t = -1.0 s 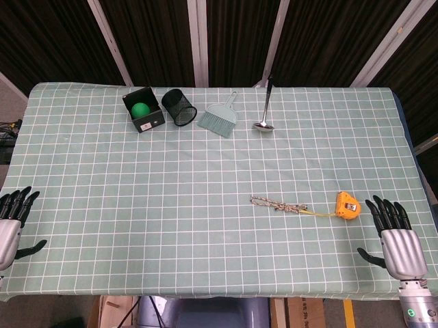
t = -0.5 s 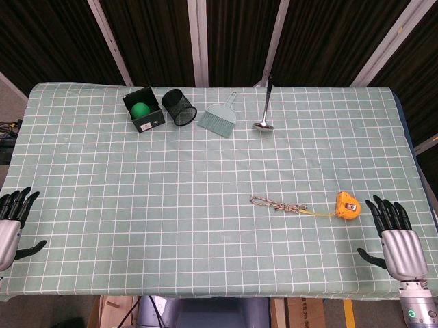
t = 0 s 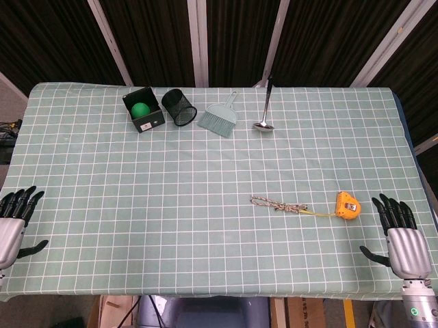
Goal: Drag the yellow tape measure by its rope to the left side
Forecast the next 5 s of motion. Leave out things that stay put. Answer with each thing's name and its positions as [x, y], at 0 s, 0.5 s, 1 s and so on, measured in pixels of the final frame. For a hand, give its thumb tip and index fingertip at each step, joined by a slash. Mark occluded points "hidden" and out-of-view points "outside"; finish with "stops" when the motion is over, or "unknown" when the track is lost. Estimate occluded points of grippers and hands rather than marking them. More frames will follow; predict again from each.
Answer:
left robot hand: [48, 241]/[44, 192] [70, 212]/[79, 163] [140, 190]/[154, 161] [196, 185]/[212, 165] [227, 195]/[244, 177] [242, 204]/[253, 193] [248, 206]/[257, 197] [252, 205]/[259, 199] [254, 204]/[259, 200] [256, 203]/[259, 200] [250, 195]/[253, 192]
right robot hand: [360, 247]/[372, 198] [361, 245]/[376, 196] [363, 243]/[381, 195] [362, 243]/[381, 195] [362, 242]/[383, 194] [363, 241]/[385, 194] [365, 241]/[387, 193] [365, 241]/[388, 193] [366, 241]/[389, 193] stops

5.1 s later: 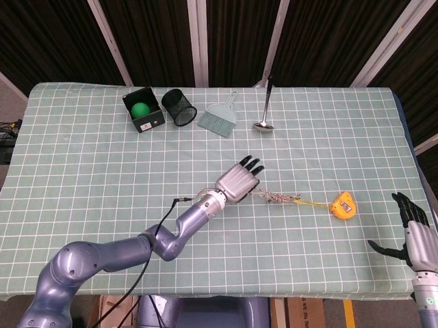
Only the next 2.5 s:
yellow tape measure: [343, 206] [300, 200] [224, 190] [172, 187] [140, 189] [133, 189]
braided rope: [274, 197] [234, 182] [155, 172] [102, 179] [72, 192] [66, 195]
left robot hand: [249, 193]/[251, 191] [206, 176]/[208, 173] [126, 168]/[127, 164] [69, 177]/[68, 162] [33, 195]/[31, 161] [40, 222]/[29, 174]
right robot hand: [368, 241]/[392, 194] [367, 241]/[390, 194] [362, 241]/[383, 194] [359, 241]/[378, 194] [358, 242]/[376, 194] [357, 242]/[372, 194]

